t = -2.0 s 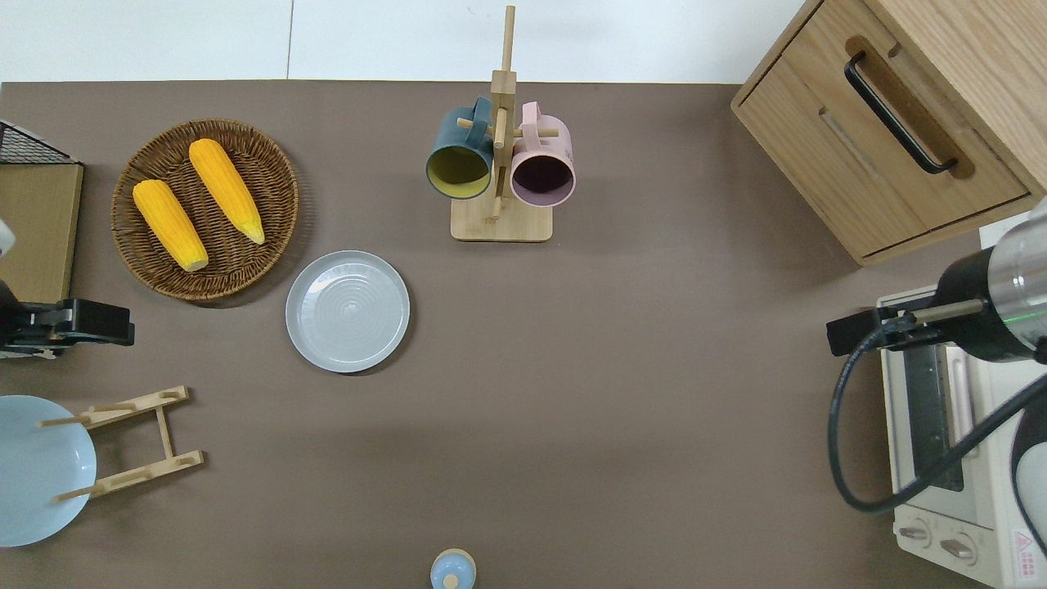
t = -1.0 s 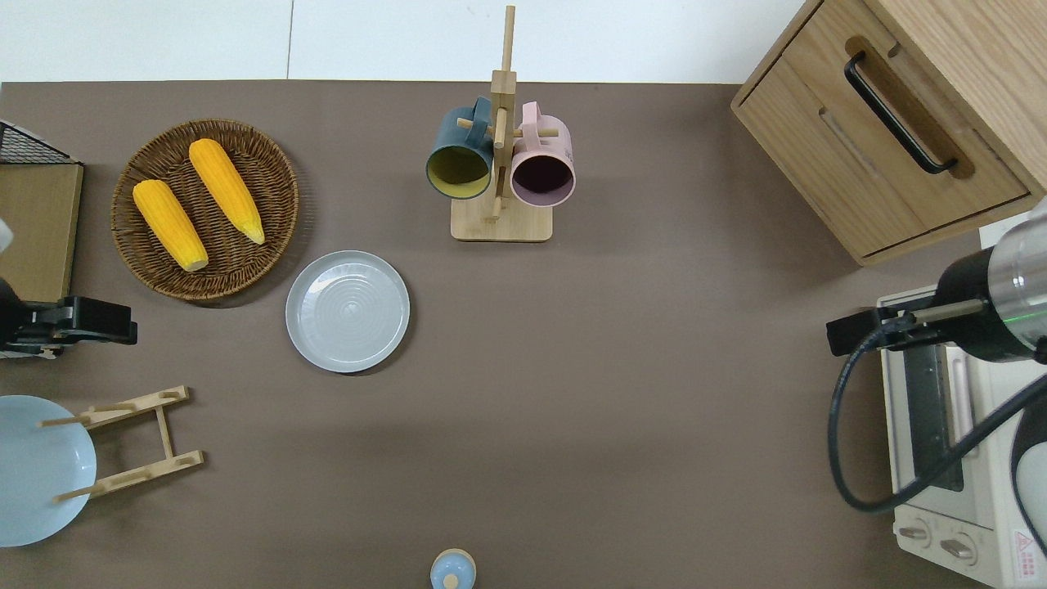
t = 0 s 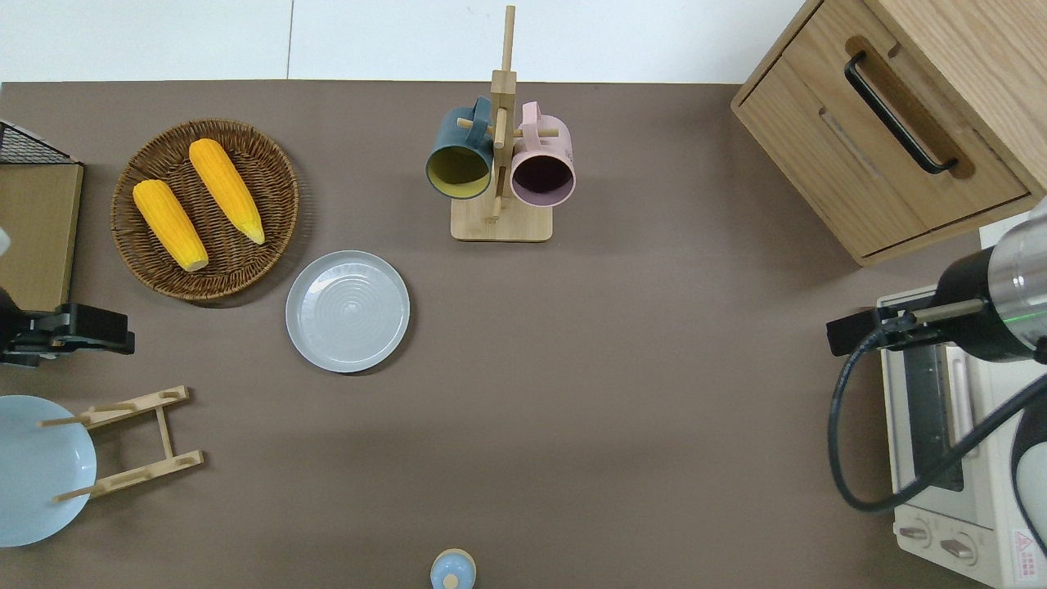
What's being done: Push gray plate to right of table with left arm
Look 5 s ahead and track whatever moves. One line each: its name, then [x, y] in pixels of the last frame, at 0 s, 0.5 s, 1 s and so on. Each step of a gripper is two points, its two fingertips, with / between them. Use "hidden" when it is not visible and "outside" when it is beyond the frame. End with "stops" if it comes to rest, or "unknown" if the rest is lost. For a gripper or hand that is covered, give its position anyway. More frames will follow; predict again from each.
gray plate: [347, 311] [347, 311] [347, 311] [347, 311] [347, 311] [347, 311] [347, 311] [347, 311] [354, 309] [364, 310] [402, 317]
robot's left gripper: [130, 346]/[41, 358] [165, 350]/[84, 368] [210, 350]/[139, 371] [240, 353]/[175, 375] [275, 354]/[214, 377] [300, 341]/[247, 367] [335, 334]/[287, 361] [327, 339]/[300, 355] [316, 342]/[311, 345] [323, 343]/[320, 344] [373, 352]/[370, 354]

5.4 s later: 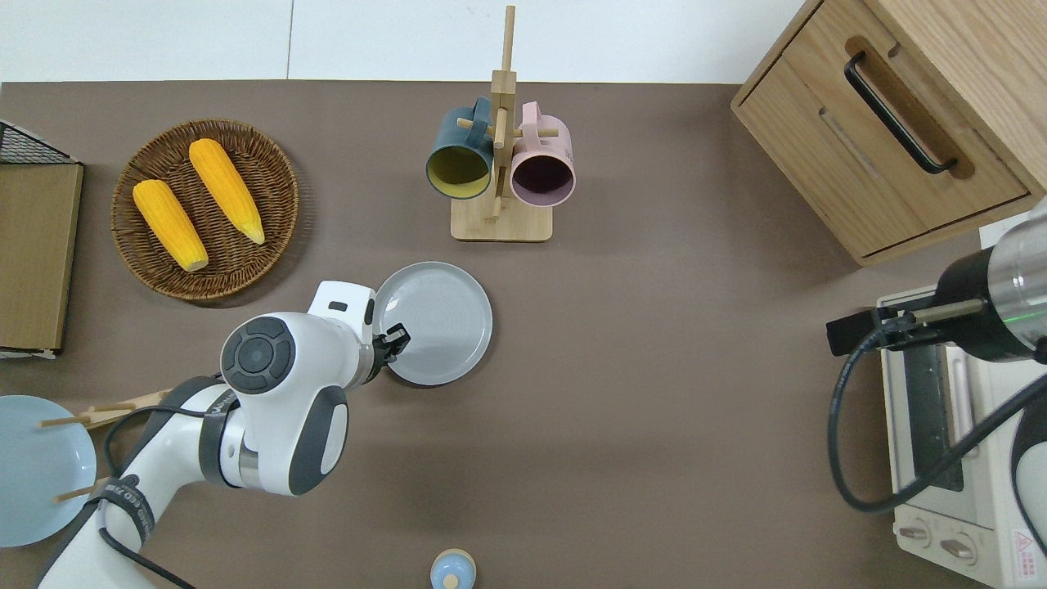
gray plate: [432, 322] [501, 324] [562, 327] [602, 330] [623, 336] [657, 344] stops
robot's left gripper: [408, 361]/[405, 363] [468, 365]/[465, 367] [521, 362]/[518, 364] [566, 368]/[563, 370] [594, 377]/[591, 379] [617, 378]/[614, 380] [630, 371]/[608, 387] [637, 356]/[593, 390] [614, 336]/[566, 371] [557, 324]/[500, 357] [473, 310]/[404, 337]

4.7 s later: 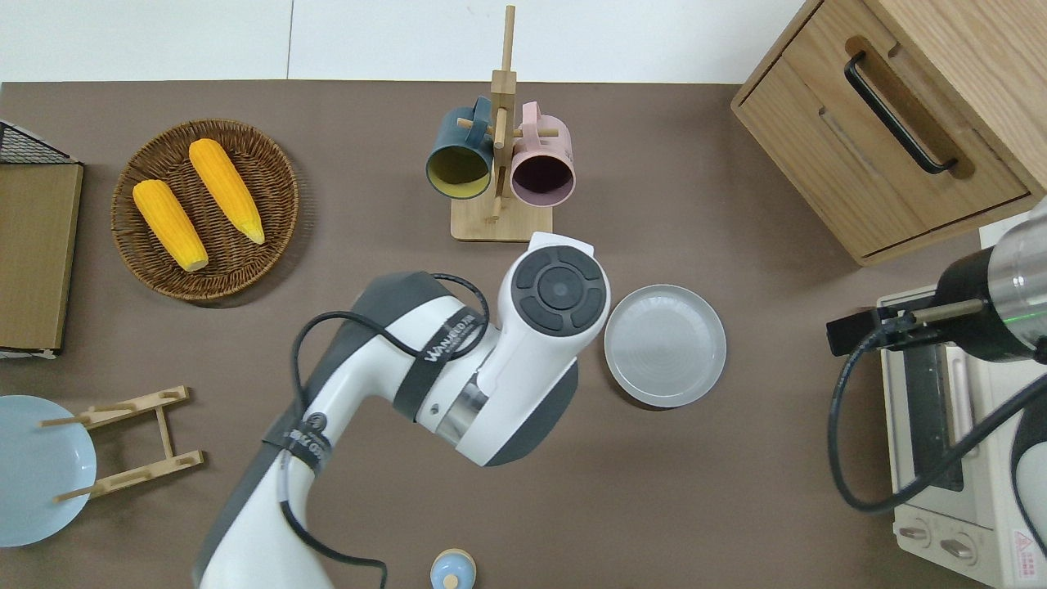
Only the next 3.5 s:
robot's left gripper: [517, 313]/[456, 344] [438, 311]/[366, 334] [342, 309]/[263, 325] [207, 313]/[124, 327] [161, 322]/[79, 332] [199, 324]/[119, 323] [181, 350]/[98, 349] unknown

